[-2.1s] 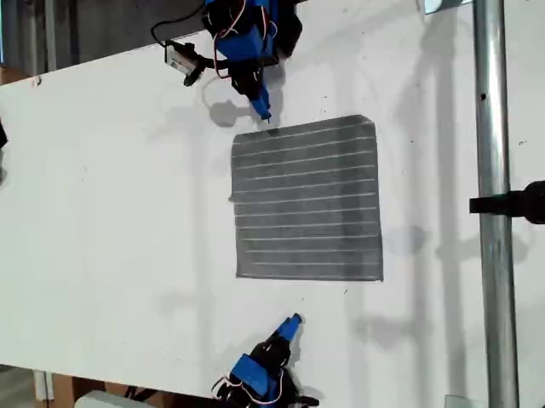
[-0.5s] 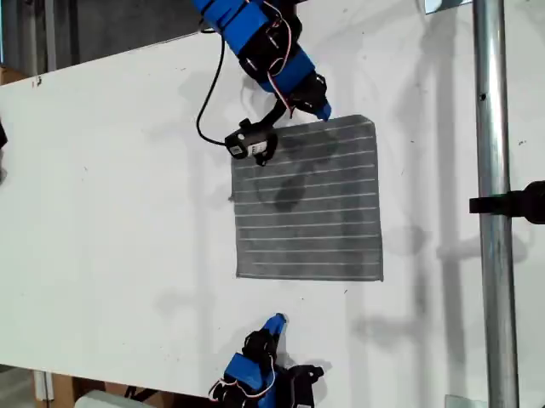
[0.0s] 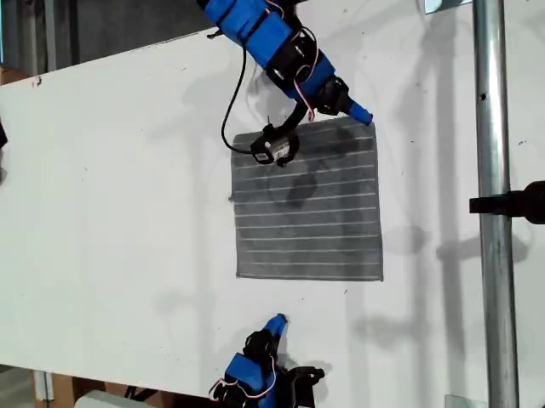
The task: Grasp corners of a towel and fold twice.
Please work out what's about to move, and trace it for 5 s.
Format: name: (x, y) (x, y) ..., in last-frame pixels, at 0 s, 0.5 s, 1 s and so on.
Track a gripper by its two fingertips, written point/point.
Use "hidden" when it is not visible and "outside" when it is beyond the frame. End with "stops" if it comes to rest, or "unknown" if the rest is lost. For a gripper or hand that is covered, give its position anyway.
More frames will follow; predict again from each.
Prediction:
grey striped towel: (307, 201) (309, 199) (310, 198) (310, 199) (310, 199) (310, 200) (314, 203) (319, 206) (325, 211) (306, 206) (294, 203)
robot's left gripper: (283, 312)/(284, 313) (284, 313)/(284, 313) (284, 313)/(284, 313) (284, 322)/(284, 323) (341, 267)/(336, 275) (353, 266)/(336, 284) (367, 262)/(354, 278) (363, 263)/(362, 264) (371, 292)/(370, 293) (297, 277)/(296, 278) (288, 267)/(287, 268)
robot's right gripper: (333, 111)/(359, 122) (336, 125)/(357, 138) (344, 125)/(353, 130) (341, 132)/(342, 132) (340, 137)/(341, 137) (340, 137)/(340, 137) (339, 137)/(340, 137) (336, 137)/(336, 137) (364, 131)/(364, 131) (280, 130)/(280, 130) (288, 121)/(288, 121)

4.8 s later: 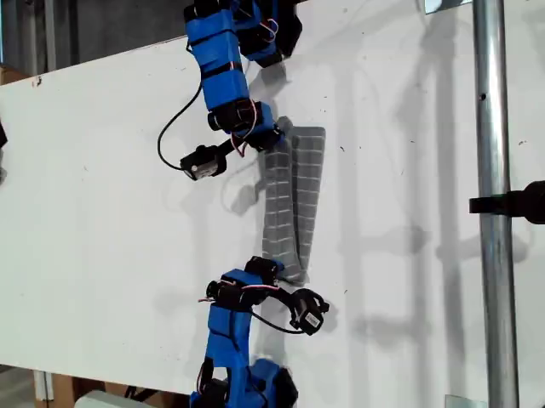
grey striped towel: (292, 201) (297, 205) (300, 204) (299, 203) (299, 203) (299, 203) (299, 203) (299, 206) (299, 196) (293, 164) (289, 184)
robot's left gripper: (282, 266)/(282, 267) (299, 272)/(299, 273) (292, 287)/(281, 311) (299, 320)/(293, 332) (304, 320)/(303, 321) stops
robot's right gripper: (274, 122)/(274, 122) (304, 119)/(304, 119) (292, 106)/(307, 124) (283, 65)/(290, 88) (312, 92)/(312, 122) (297, 74)/(300, 104) (297, 101)/(297, 129) (304, 123)/(303, 144) (309, 140)/(309, 140) (287, 86)/(287, 86) (280, 161)/(280, 161)

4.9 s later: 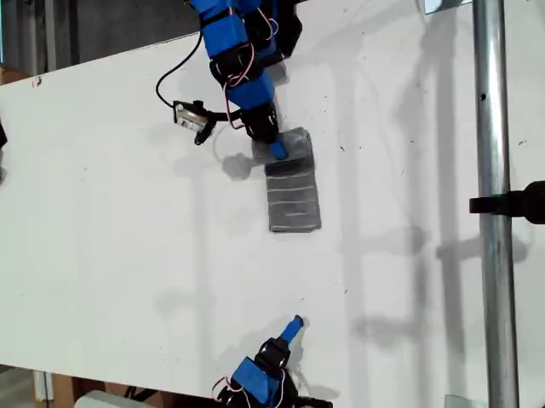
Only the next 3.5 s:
grey striped towel: (289, 180) (293, 205) (294, 206) (290, 198) stops
robot's left gripper: (302, 318)/(301, 319) (301, 318)/(301, 318) (301, 318)/(301, 318) (299, 315)/(298, 316) (299, 315)/(298, 316) (289, 308)/(289, 308) (283, 311)/(283, 311) (284, 311)/(283, 312)
robot's right gripper: (280, 152)/(280, 152) (293, 213)/(293, 213) (292, 204)/(295, 214) (262, 176)/(265, 186) (261, 201)/(264, 208) (266, 119)/(266, 121) (272, 100)/(272, 105) (272, 100)/(272, 105)

